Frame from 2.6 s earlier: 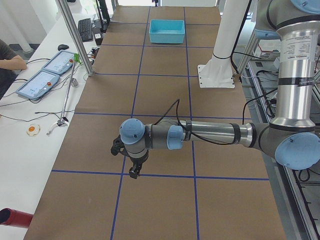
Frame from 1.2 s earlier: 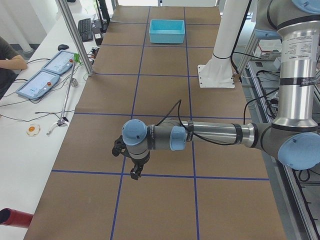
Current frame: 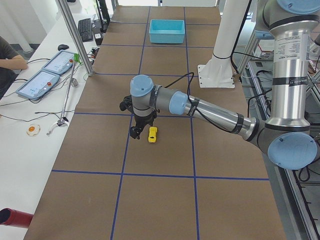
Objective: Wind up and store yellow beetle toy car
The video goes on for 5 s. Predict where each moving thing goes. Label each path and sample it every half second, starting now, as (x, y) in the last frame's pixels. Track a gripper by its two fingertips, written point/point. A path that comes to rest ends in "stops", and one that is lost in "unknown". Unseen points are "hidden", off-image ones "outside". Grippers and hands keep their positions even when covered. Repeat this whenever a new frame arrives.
robot's left gripper: (138, 140)/(149, 128) (145, 120)/(158, 112) (149, 112)/(165, 109) (150, 111)/(165, 110) (148, 111)/(163, 111) (148, 113)/(163, 114) (145, 118)/(160, 119) (145, 122)/(159, 123) (143, 126)/(157, 127) (143, 129)/(157, 130) (142, 130)/(155, 131)

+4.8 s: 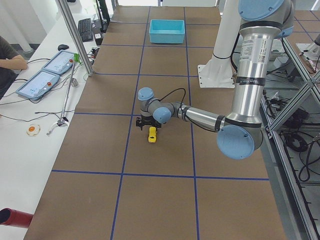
yellow beetle toy car: (153, 134) (153, 134) (153, 134) (153, 134) (153, 134) (153, 134) (153, 134) (155, 132) (156, 129) (157, 126) (156, 125)
robot's left gripper: (142, 130)/(155, 131) (142, 130)/(156, 131) (144, 129)/(158, 130) (145, 129)/(158, 130) (145, 131)/(158, 132) (147, 131)/(157, 132) (147, 132)/(157, 132) (151, 131)/(158, 131) (153, 127)/(160, 128) (154, 122)/(161, 123) (153, 120)/(159, 121)

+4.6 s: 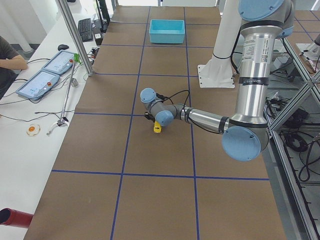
robot's left gripper: (155, 122)/(162, 123) (152, 120)/(159, 121) (150, 118)/(157, 119) (150, 120)/(157, 121) (150, 121)/(157, 121) (151, 122)/(157, 122) (152, 123)/(159, 124) (153, 124)/(160, 125) (153, 125)/(160, 126) (152, 128)/(159, 129) (151, 130)/(158, 131)

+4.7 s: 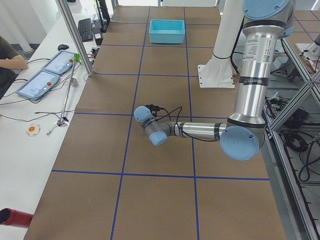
yellow beetle toy car: hidden hidden hidden hidden (157, 128) (159, 112) (160, 104) (162, 98) (163, 92) stops
robot's left gripper: (151, 129)/(158, 130) (151, 131)/(158, 132) (151, 134)/(158, 135) (150, 136)/(157, 137) (146, 135)/(159, 137) (146, 135)/(159, 137) (145, 135)/(158, 137) (144, 135)/(157, 137) (142, 136)/(156, 137) (137, 139)/(151, 136) (131, 147)/(145, 141)

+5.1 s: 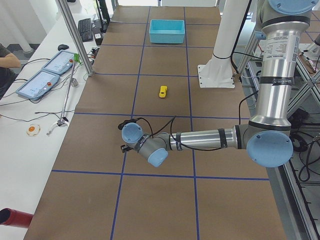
robot's left gripper: (129, 149)/(143, 143) (123, 161)/(137, 151) (125, 172)/(136, 158) (132, 177)/(140, 160) (138, 170)/(143, 153) (144, 169)/(148, 151) stops
robot's right gripper: outside (150, 4)/outside (142, 16)/(138, 11) (142, 26)/(136, 21) (144, 36)/(136, 32) (148, 42)/(139, 39) (154, 49)/(144, 47) (162, 59)/(151, 57) (167, 67)/(155, 66) (170, 79)/(158, 79) (172, 85)/(160, 85)

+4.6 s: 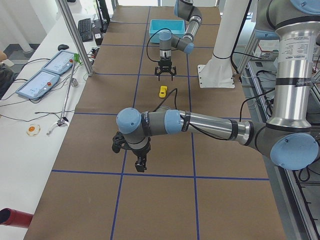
yellow beetle toy car: (163, 91) (163, 91) (163, 91) (164, 92) (165, 92) (165, 91) (156, 79) (146, 68) (143, 50) (143, 32) (152, 32)
robot's right gripper: (170, 81)/(158, 81) (171, 85)/(160, 85) (171, 87)/(159, 87) (171, 89)/(160, 89) (173, 90)/(162, 91) (171, 92)/(164, 92) (166, 89)/(160, 89) (149, 72)/(143, 71) (144, 48)/(138, 48) (146, 31)/(142, 31) (153, 20)/(149, 20)

